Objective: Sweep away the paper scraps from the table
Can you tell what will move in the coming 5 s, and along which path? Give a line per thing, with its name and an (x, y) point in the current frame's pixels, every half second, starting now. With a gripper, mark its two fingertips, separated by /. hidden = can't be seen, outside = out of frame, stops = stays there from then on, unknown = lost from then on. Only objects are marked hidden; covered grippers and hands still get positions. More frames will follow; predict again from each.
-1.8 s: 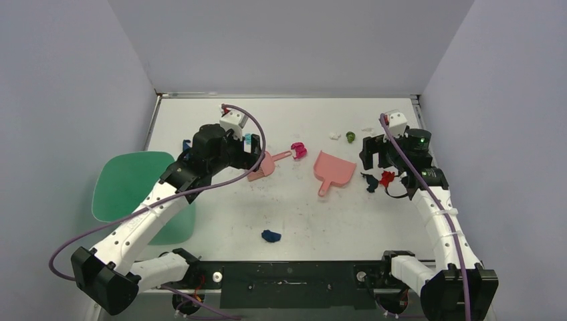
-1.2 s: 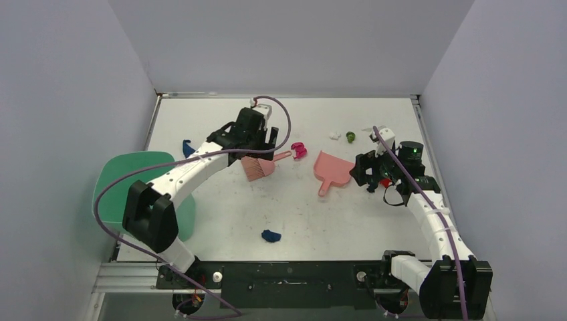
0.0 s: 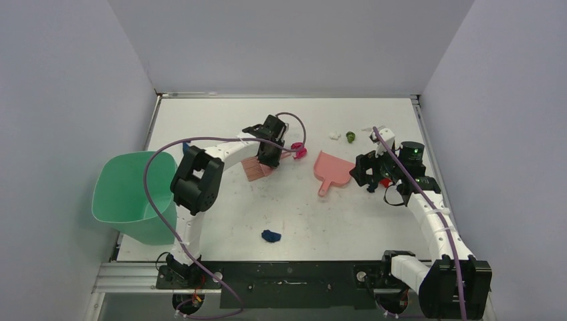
pink hand brush: (261, 166) (255, 180) (249, 199) (252, 201) (254, 203) (255, 204) (255, 204) (255, 204) (265, 207) (274, 205) (280, 203)
robot's left gripper: (273, 166)/(277, 167) (273, 171)/(275, 172) (264, 205)/(265, 205) (266, 192)/(267, 192) (237, 176)/(254, 180) (224, 173)/(241, 175) (216, 170)/(231, 168) (214, 169)/(228, 167) (218, 172)/(234, 170) (244, 175)/(257, 174) (256, 180)/(270, 184)
robot's right gripper: (351, 171)/(371, 160) (350, 172)/(371, 160) (348, 173)/(368, 161) (333, 177)/(348, 158) (310, 189)/(313, 164) (291, 198)/(287, 178) (284, 199)/(279, 182) (283, 197)/(280, 186) (294, 203)/(293, 198) (304, 198)/(303, 192) (309, 198)/(309, 193)

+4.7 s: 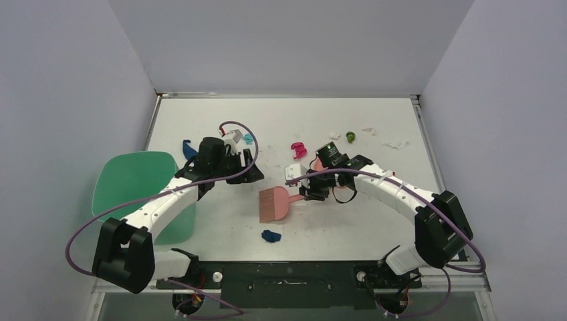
pink hand brush: (278, 203) (281, 203) (283, 203) (283, 203) (281, 199) (274, 187) (283, 201) (284, 202) (285, 203) (299, 182) (319, 161)
robot's left gripper: (251, 177)/(264, 176) (261, 185)/(274, 192) (268, 203)/(276, 215) (278, 205)/(281, 212) (277, 206)/(278, 207) (266, 189)/(268, 191) (279, 206)/(280, 207) (281, 204)/(281, 206) (280, 204)/(281, 205) (277, 192)/(281, 199) (262, 175)/(276, 186)
robot's right gripper: (305, 197)/(304, 192) (308, 201)/(309, 196) (307, 196)/(308, 193) (307, 197)/(308, 194) (306, 195)/(306, 192) (324, 181)/(320, 157) (314, 190)/(310, 162) (304, 203)/(299, 184) (302, 198)/(299, 187) (305, 190)/(305, 186) (355, 145)/(357, 143)

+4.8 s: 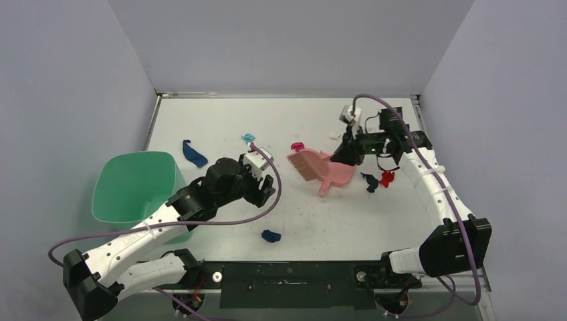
pink hand brush: (310, 164) (337, 153) (364, 143) (377, 137) (376, 137) (376, 137) (361, 147) (335, 165) (308, 182) (293, 200) (293, 209)
pink dustpan: (333, 171) (333, 171) (333, 171) (333, 171) (334, 172) (335, 172) (318, 169) (287, 162) (256, 156) (241, 153) (234, 148)
robot's left gripper: (263, 177)/(275, 189) (288, 184)/(303, 193) (312, 183)/(328, 192) (317, 189)/(329, 196) (321, 188)/(331, 194) (322, 190)/(327, 193) (314, 187)/(319, 191) (287, 181)/(292, 184) (238, 166)/(244, 168) (224, 169)/(231, 170) (222, 168)/(229, 168)
robot's right gripper: (331, 158)/(332, 156) (373, 140)/(375, 139) (392, 150)/(394, 150) (392, 147)/(394, 147) (391, 147)/(394, 147) (391, 146)/(393, 146) (390, 146)/(393, 146) (389, 147)/(392, 147) (328, 170)/(329, 168) (292, 213)/(292, 212) (300, 199)/(301, 199)

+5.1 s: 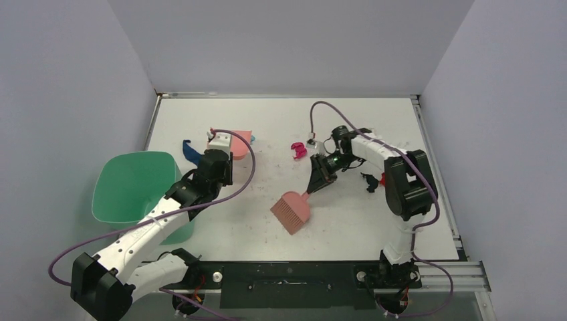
pink hand brush: (293, 210) (320, 181) (306, 153) (251, 148) (219, 157) (220, 171) (229, 179) (223, 157) (214, 155) hidden hidden
pink dustpan: (233, 147) (219, 140) (210, 135) (194, 123) (188, 123) (189, 123) (191, 123) (192, 121) (195, 122) (203, 125) (212, 128)
robot's left gripper: (222, 167)/(229, 168) (215, 163)/(221, 163) (207, 161)/(214, 160) (194, 149)/(201, 147) (187, 148)/(193, 145) (190, 149)/(196, 146) (191, 149)/(196, 146) (193, 147)/(198, 145) stops
robot's right gripper: (307, 192)/(308, 192) (339, 167)/(340, 167) (318, 141)/(320, 139) (263, 149)/(263, 146) (224, 162)/(222, 159) (220, 167)/(218, 165) (244, 190)/(242, 187) (225, 161)/(224, 159) (216, 163)/(215, 160) (229, 171)/(228, 169) (268, 195)/(266, 192)

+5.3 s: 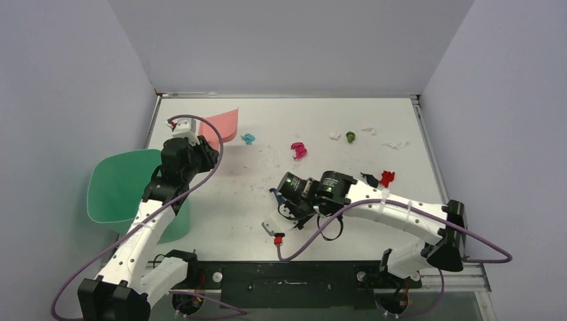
pink hand brush: hidden hidden (351, 147) (324, 167) (302, 187) (297, 195) (316, 193) (381, 168) (409, 165) (385, 170) (364, 182)
pink dustpan: (218, 129) (254, 145) (274, 205) (272, 230) (282, 223) (285, 218) (296, 214) (327, 219) (340, 221) (345, 216) (347, 212)
small dark blue paper scrap: hidden (303, 195) (303, 195) (303, 195) (302, 198) (288, 212) (295, 209) (326, 216) (342, 219) (348, 212) (347, 211)
long dark blue paper scrap: (283, 203) (289, 209) (289, 209) (289, 209) (294, 206) (285, 215) (292, 214) (323, 220) (340, 223) (345, 216) (345, 214)
black paper scrap: (370, 182) hidden (370, 182) (370, 182) (370, 182) (370, 182) (370, 182) (370, 182) (370, 182) (363, 186) (352, 199)
red paper scrap: (387, 178) hidden (387, 178) (387, 178) hidden hidden (387, 178) (387, 178) (387, 178) (379, 186) (363, 203)
robot's left gripper: (212, 153)/(218, 152) (238, 163)/(244, 164) (251, 213)/(257, 216) (247, 240)/(252, 244) (256, 239)/(261, 242) (262, 231)/(268, 235) (270, 228)/(275, 232) (294, 233)/(298, 237) (315, 230)/(319, 235) (318, 224)/(322, 229) (321, 221)/(325, 226)
robot's right gripper: (303, 202)/(300, 199) (339, 170)/(338, 167) (355, 144)/(357, 142) (329, 160)/(331, 158) (302, 179)/(304, 177) (297, 186)/(299, 184) (320, 182)/(321, 179) (378, 157)/(380, 155) (417, 155)/(420, 153) (386, 161)/(388, 159) (363, 179)/(365, 177)

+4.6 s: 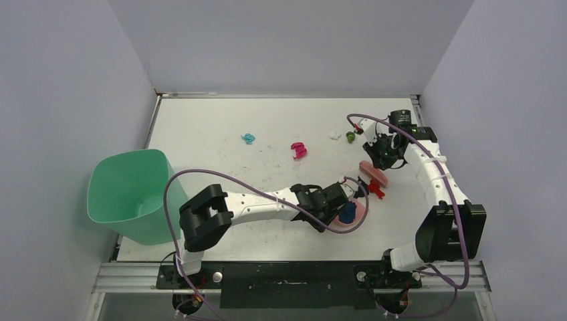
pink hand brush: (374, 172) (361, 185) (359, 182) (371, 173) (382, 166) (384, 168) (380, 169) stops
pink dustpan: (346, 214) (348, 211) (347, 209) (348, 210) (339, 208) (321, 187) (281, 165) (226, 149) (177, 146) (150, 151) (149, 153)
small dark blue paper scrap: (349, 209) (347, 211) (344, 212) (346, 213) (338, 209) (320, 195) (287, 176) (238, 156) (186, 151) (151, 154) (145, 163)
long dark blue paper scrap: (346, 214) (344, 214) (342, 214) (343, 215) (336, 212) (317, 198) (284, 179) (232, 159) (175, 155) (143, 164) (146, 170)
black paper scrap: (361, 188) (348, 203) (342, 207) (343, 208) (335, 205) (317, 190) (281, 170) (225, 148) (169, 147) (136, 163) (139, 172)
red paper scrap: (376, 189) (359, 209) (354, 210) (357, 209) (350, 204) (334, 187) (297, 163) (243, 140) (184, 132) (132, 147) (130, 152)
robot's left gripper: (319, 223)/(324, 227) (322, 221)/(326, 225) (316, 221)/(323, 229) (323, 220)/(327, 224) (315, 218)/(319, 222) (296, 209)/(301, 213) (263, 196)/(270, 199) (221, 185)/(228, 186) (179, 185)/(185, 183) (165, 186)/(168, 183) (168, 181)/(167, 177)
robot's right gripper: (376, 166)/(378, 164) (361, 180)/(363, 178) (366, 171)/(368, 169) (377, 164)/(379, 162) (390, 159)/(393, 157) (392, 161)/(395, 160) (387, 161)/(390, 160) stops

